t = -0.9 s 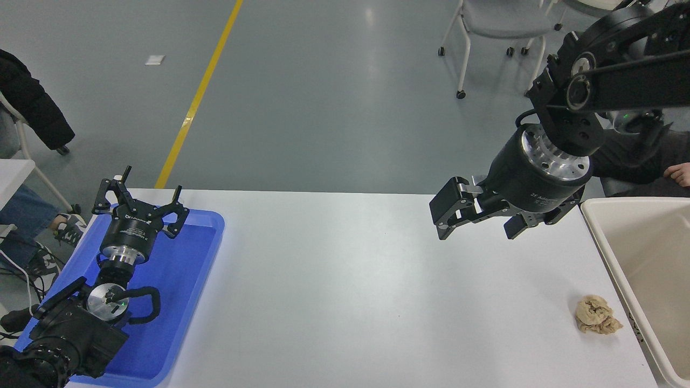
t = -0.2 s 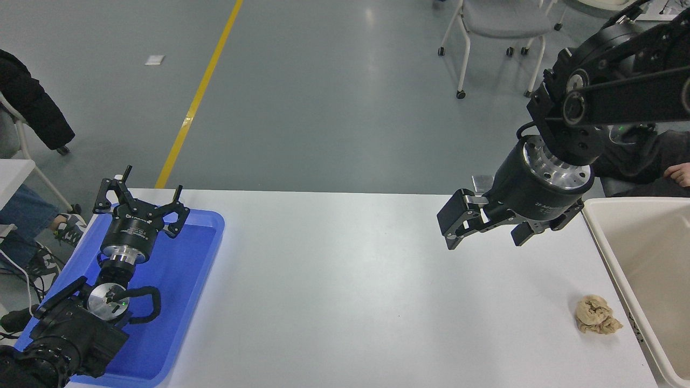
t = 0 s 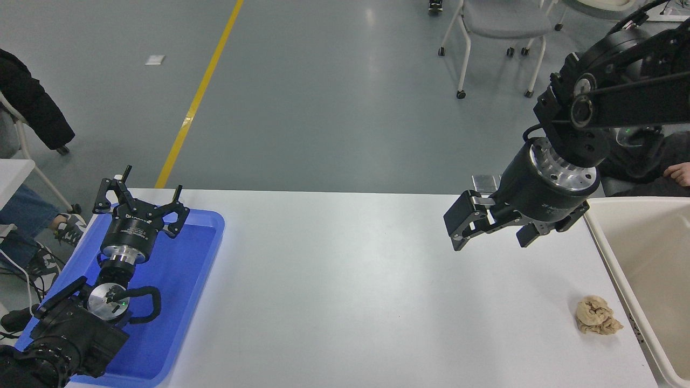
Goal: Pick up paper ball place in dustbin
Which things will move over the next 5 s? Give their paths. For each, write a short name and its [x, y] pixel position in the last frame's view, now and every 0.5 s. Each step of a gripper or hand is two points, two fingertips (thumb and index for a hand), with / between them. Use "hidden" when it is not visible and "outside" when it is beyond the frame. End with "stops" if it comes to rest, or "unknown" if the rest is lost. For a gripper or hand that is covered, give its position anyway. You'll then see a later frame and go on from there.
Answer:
crumpled brown paper ball: [597, 315] [597, 315] [597, 315] [597, 315] [597, 315] [597, 315] [597, 315] [599, 314] [618, 301] [666, 252] [685, 241]
robot's right gripper: [460, 241]/[520, 238] [533, 246]/[589, 245] [578, 267]/[631, 265] [583, 281]/[633, 281] [578, 294]/[627, 295] [575, 300]/[621, 302] [575, 304]/[613, 306] [588, 309]/[588, 309] [615, 289]/[615, 289] [662, 243]/[662, 243] outside

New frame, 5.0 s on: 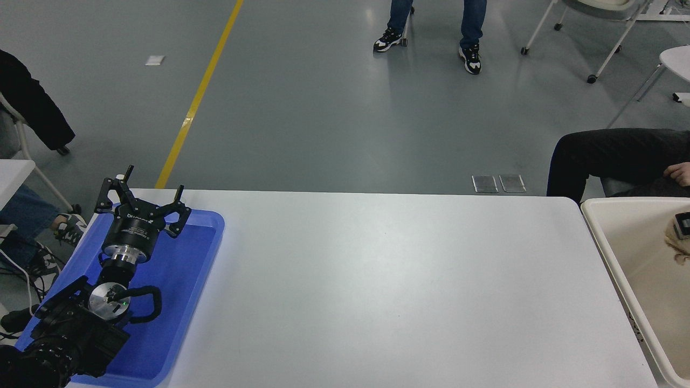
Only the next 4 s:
crumpled brown paper ball: [686, 240] hidden hidden hidden [689, 294] hidden hidden hidden hidden
human hand on the left: outside outside outside outside outside outside [644, 134]/[623, 128] [641, 155]/[625, 155] [640, 163]/[631, 169]
robot's right gripper: outside outside outside outside [686, 274]/outside [674, 271]/outside [611, 230]/[661, 237] [507, 166]/[543, 183] [453, 117]/[461, 155]

